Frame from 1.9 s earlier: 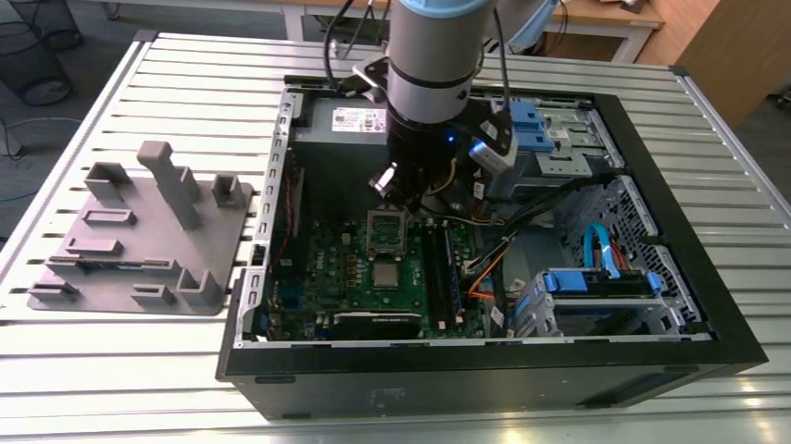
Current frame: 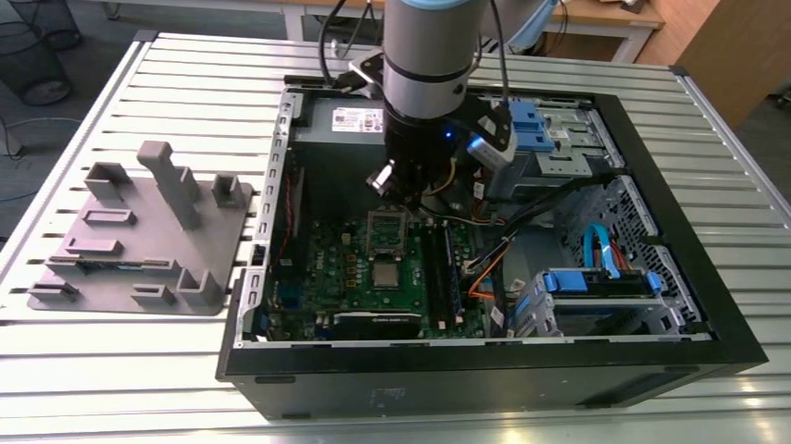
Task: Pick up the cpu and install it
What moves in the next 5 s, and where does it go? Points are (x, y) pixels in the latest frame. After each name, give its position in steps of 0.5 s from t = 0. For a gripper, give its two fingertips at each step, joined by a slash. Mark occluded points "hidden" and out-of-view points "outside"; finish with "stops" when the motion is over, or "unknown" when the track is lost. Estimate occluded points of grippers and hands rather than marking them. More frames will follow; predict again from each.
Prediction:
gripper: (414, 209)/(414, 209) (414, 209)/(413, 209) (413, 210)/(413, 210) (413, 211)/(413, 211) (414, 213)/(413, 213) (414, 213)/(413, 214) (414, 215)/(414, 216) (414, 219)/(414, 219) (415, 225)/(415, 225) (415, 230)/(415, 231) (416, 237)/(416, 237)

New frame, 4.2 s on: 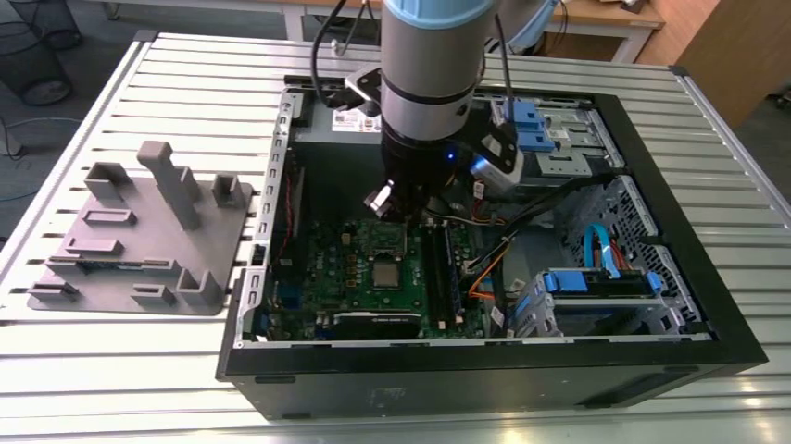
metal CPU socket cover: (386, 238) (386, 243) (386, 254) (386, 275) stops
gripper: (415, 227)/(415, 227) (416, 233)/(415, 233) (416, 240)/(416, 240) (416, 244)/(416, 245) (416, 245)/(416, 245) (416, 244)/(416, 244) (416, 244)/(416, 244) (416, 244)/(416, 244) (416, 244)/(416, 244) (415, 244)/(414, 244) (408, 244)/(408, 244)

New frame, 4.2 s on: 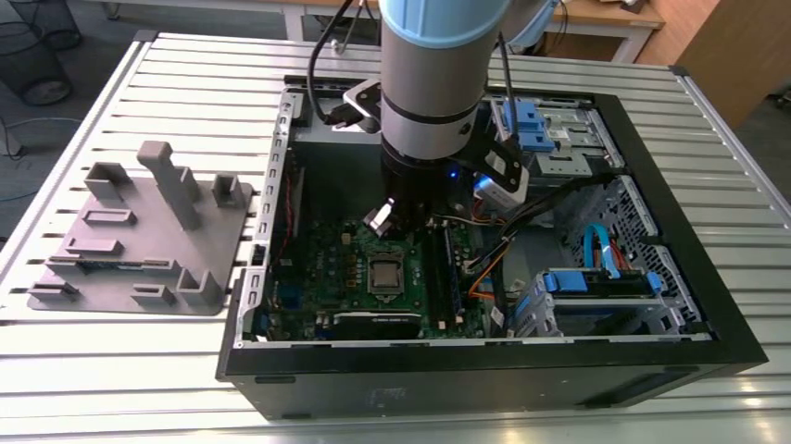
gripper: (416, 244)/(416, 244) (411, 244)/(411, 244) (407, 244)/(406, 245) (403, 248)/(403, 248) (400, 250)/(400, 250) (400, 250)/(399, 250) (400, 250)/(399, 250) (400, 248)/(400, 249) (401, 241)/(400, 242) stops

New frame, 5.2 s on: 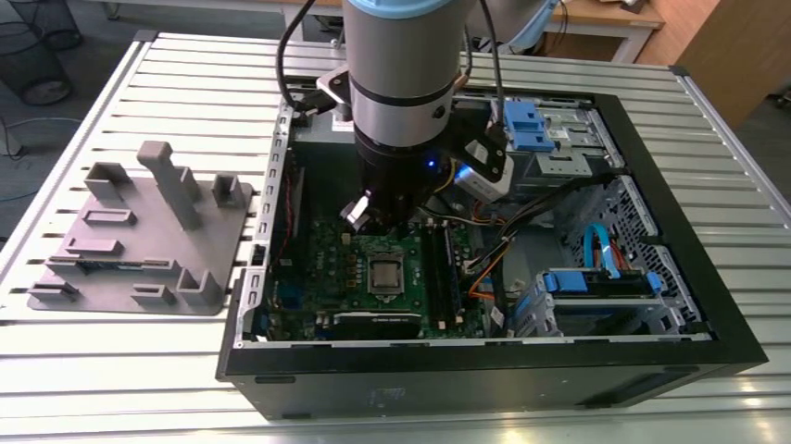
gripper: (401, 240)/(401, 240) (401, 240)/(401, 240) (401, 239)/(401, 239) (401, 236)/(401, 237) (401, 231)/(401, 231) (403, 229)/(403, 230) (404, 228)/(404, 229) (406, 227)/(405, 227) (409, 224)/(409, 225) (413, 223)/(412, 223) (415, 221)/(415, 222)

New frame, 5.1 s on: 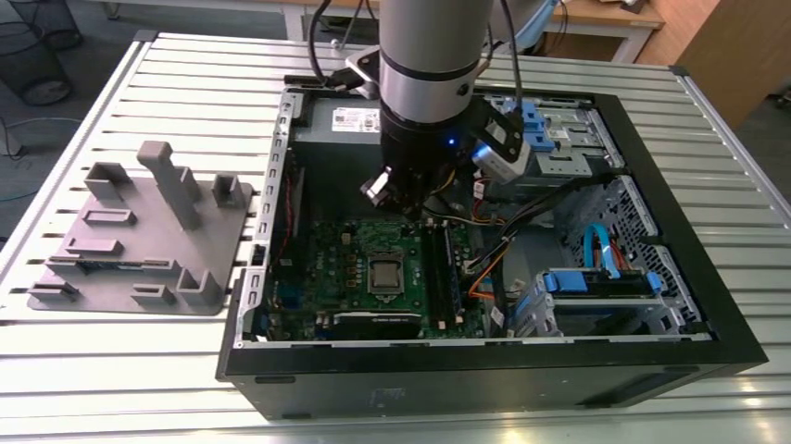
gripper: (415, 221)/(415, 221) (415, 221)/(415, 221) (415, 222)/(415, 222) (415, 222)/(415, 223) (415, 222)/(415, 222) (415, 223)/(415, 223) (415, 225)/(415, 226) (416, 229)/(415, 229) (416, 233)/(416, 233) stops

